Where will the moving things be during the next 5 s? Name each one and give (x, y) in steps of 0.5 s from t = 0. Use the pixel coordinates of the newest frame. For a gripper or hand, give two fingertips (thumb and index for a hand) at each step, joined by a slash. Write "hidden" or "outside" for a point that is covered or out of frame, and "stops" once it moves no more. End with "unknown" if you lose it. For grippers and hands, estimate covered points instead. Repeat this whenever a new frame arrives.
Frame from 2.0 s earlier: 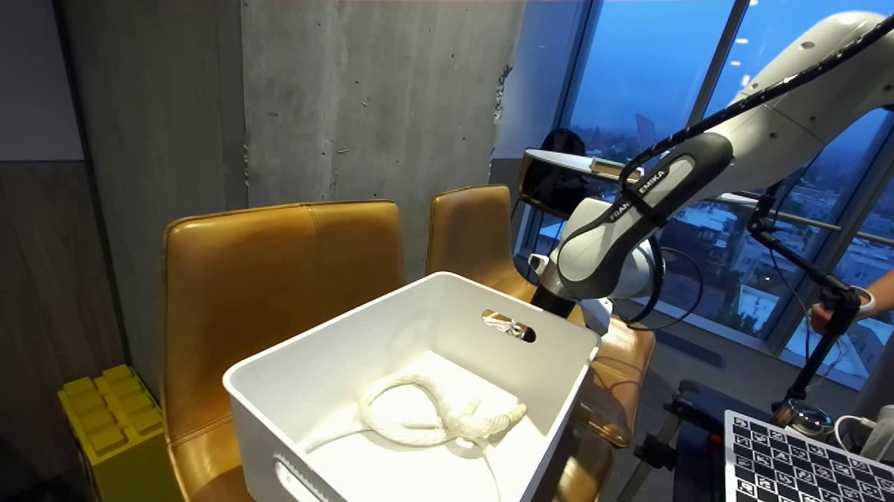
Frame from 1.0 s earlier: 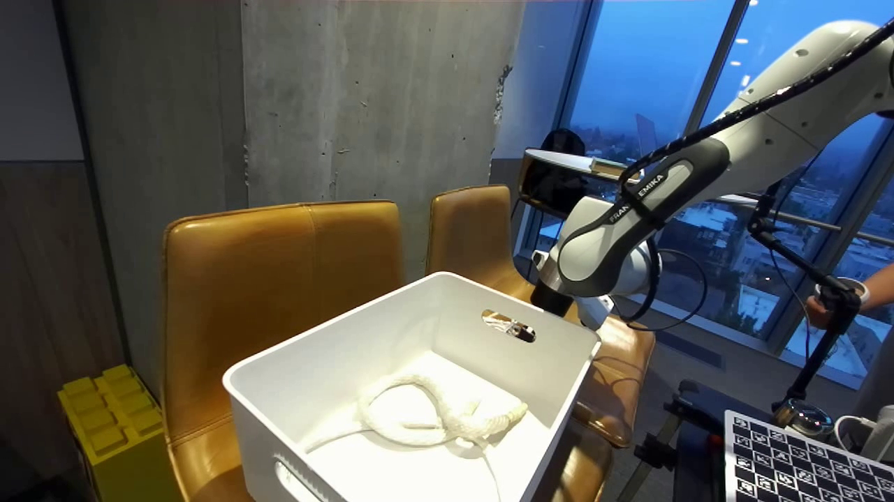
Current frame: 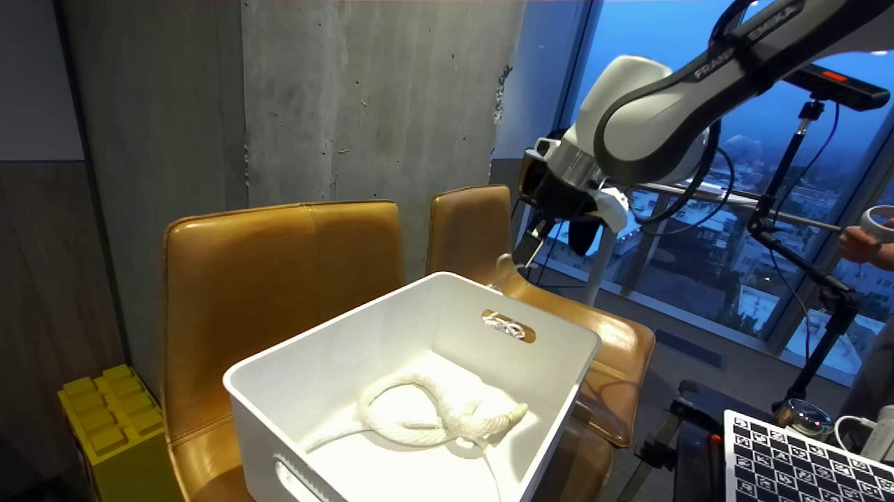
long white knotted cable: (504, 304) (508, 263) (504, 226) (500, 200) (487, 169) (487, 148) (485, 159) (392, 206) (392, 260) (419, 315) (436, 359)
black robot gripper: (532, 236)/(539, 238) (538, 181)/(545, 184) (528, 88)/(535, 91) outside outside outside outside outside outside outside (456, 200)/(467, 202)
human hand holding controller: (855, 230)/(841, 248) (860, 211)/(845, 228) (881, 158)/(866, 176) (887, 152)/(874, 166) (891, 165)/(881, 184) outside outside outside outside outside (886, 256)/(881, 273)

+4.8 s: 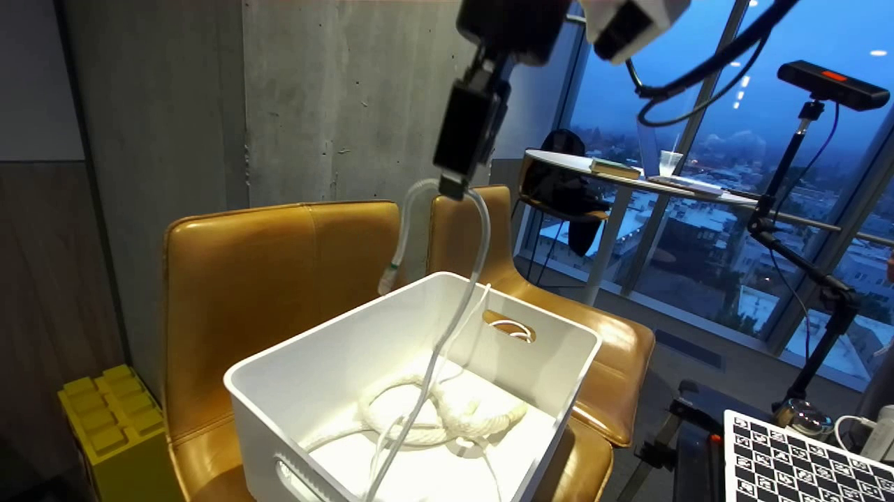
long white knotted cable: (436, 349) (437, 374) (438, 399) (439, 409) (439, 409) (439, 409) (439, 409) (437, 406) (427, 391) (405, 348) (388, 345)
black robot gripper: (448, 197)/(457, 192) (467, 205)/(484, 217) (486, 214)/(510, 242) (484, 242)/(512, 277) (468, 283)/(497, 318) (465, 291)/(492, 326) (466, 300)/(487, 328) (467, 307)/(476, 321) (444, 283)/(445, 292) (396, 218)/(391, 226) (360, 237)/(349, 248)
human hand holding controller: (893, 257)/(888, 272) (877, 254)/(869, 275) (861, 252)/(850, 279) (851, 258)/(833, 285) (844, 269)/(819, 294) (842, 272)/(816, 296) (842, 273)/(816, 297) (847, 268)/(822, 290) (871, 239)/(852, 256) (885, 232)/(874, 246) (891, 238)/(884, 252)

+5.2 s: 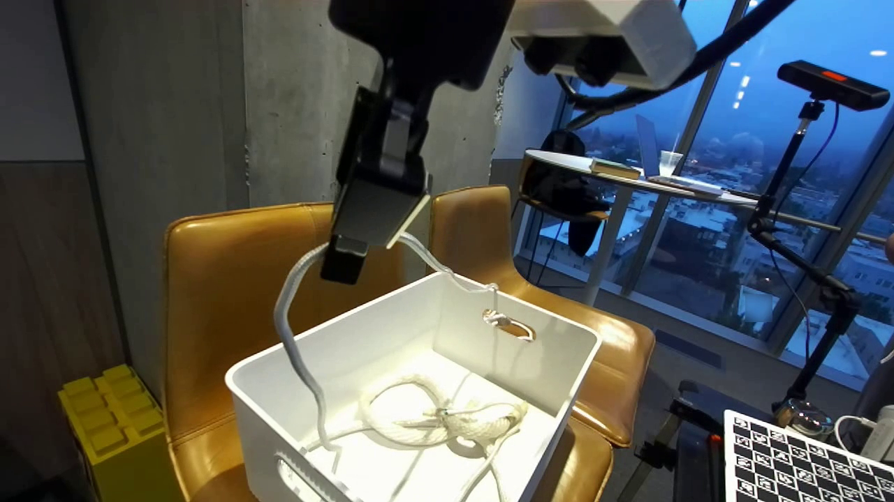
long white knotted cable: (384, 356) (387, 391) (482, 432) (462, 434) (419, 418) (442, 388) (468, 393) (474, 403) (481, 412) (485, 418) (485, 418)
black robot gripper: (351, 268)/(338, 280) (335, 353)/(321, 370) outside outside (307, 390)/(296, 407) (397, 286)/(391, 295) (464, 284)/(460, 293) (489, 261)/(493, 277) (515, 237)/(526, 261) (539, 230)/(558, 261) (558, 256)/(590, 291)
human hand holding controller: (893, 240)/(887, 254) outside outside outside outside outside outside outside outside (888, 250)/(882, 267) (887, 254)/(881, 275)

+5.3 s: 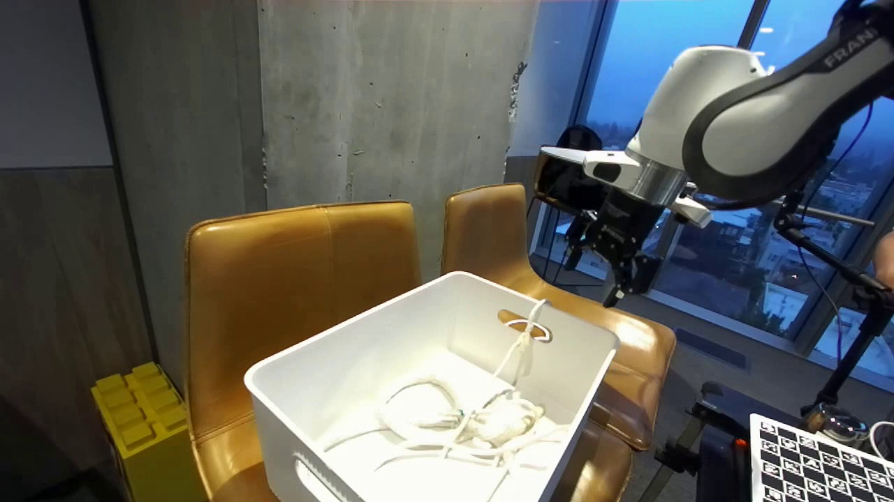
long white knotted cable: (485, 418) (485, 418) (485, 418) (480, 425) (475, 433) stops
short white looped cable: hidden hidden hidden hidden hidden (534, 224) (516, 218) (497, 212) (486, 256) (455, 417) (448, 453)
black robot gripper: (568, 269)/(608, 307) (551, 298)/(599, 338) (540, 310)/(579, 343) (544, 280)/(570, 303) (552, 235)/(566, 247) (553, 203)/(557, 209) (539, 196)/(539, 202) (525, 190)/(522, 196) (520, 237)/(516, 245) (531, 249)/(526, 276) (556, 238)/(555, 266)
human hand holding controller: (887, 257)/(880, 280) (880, 259)/(869, 283) (881, 258)/(868, 282) (869, 250)/(853, 272) (852, 239)/(833, 258) (841, 231)/(819, 250) outside outside outside outside outside

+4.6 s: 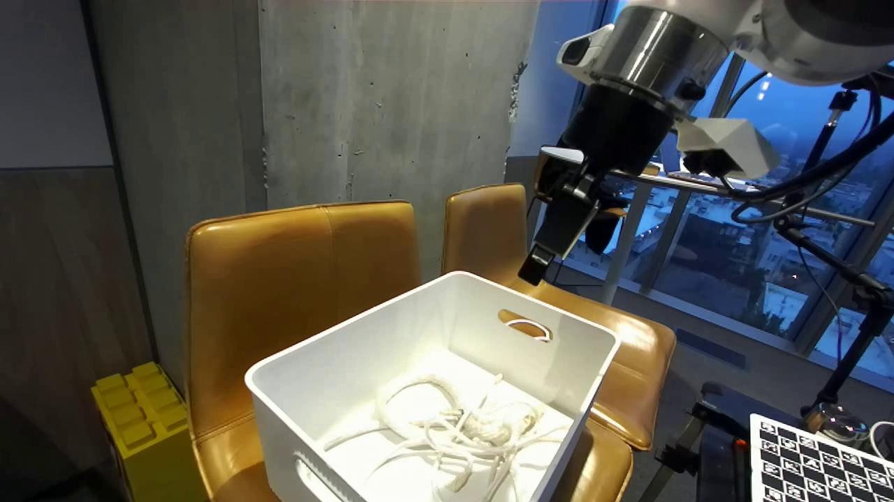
black robot gripper: (534, 250)/(528, 282) (561, 236)/(562, 262) (588, 222)/(596, 243) (604, 221)/(618, 235) (573, 271)/(594, 273) (562, 287)/(585, 292) (552, 303)/(576, 310) (542, 320)/(567, 328) (538, 333)/(560, 340) (535, 336)/(551, 343) (535, 337)/(544, 342)
human hand holding controller: outside outside outside (864, 251)/(849, 269) (859, 266)/(847, 289) (851, 273)/(838, 296) (843, 280)/(830, 304) (836, 287)/(822, 310) (833, 292)/(820, 312) (837, 297)/(825, 317) (841, 293)/(827, 312)

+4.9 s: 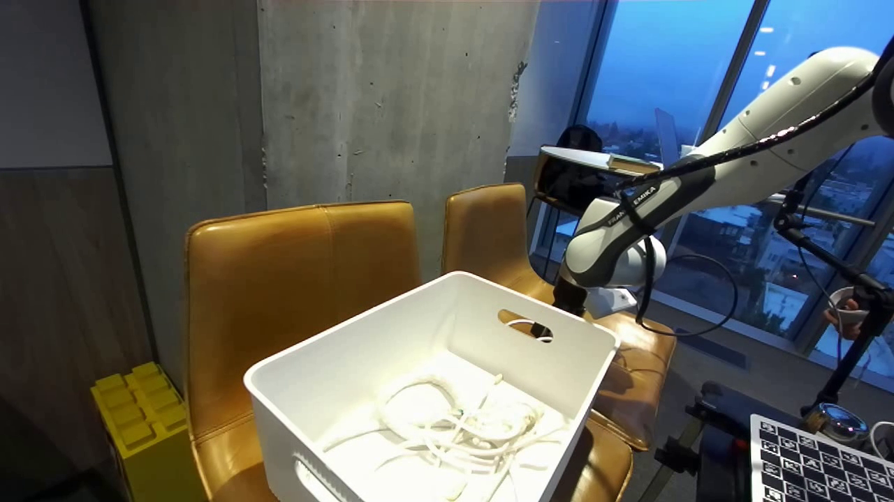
white cable: (528, 330) (528, 330) (528, 329) (509, 300) (497, 296) (489, 301) (446, 340) (424, 377) (430, 400) (436, 424) (440, 441)
black robot gripper: (535, 337)/(545, 343) (535, 336)/(543, 341) (535, 335)/(541, 339) (502, 294)/(508, 297) (485, 287)/(486, 290) (472, 289)/(468, 293) (435, 307)/(427, 314) (419, 322)/(409, 332) (436, 328)/(421, 342) (463, 327)/(437, 347) (490, 323)/(455, 348)
human hand holding controller: (838, 297)/(826, 317) (848, 281)/(831, 300) (858, 264)/(837, 283) (869, 250)/(854, 266) outside outside outside outside outside outside outside

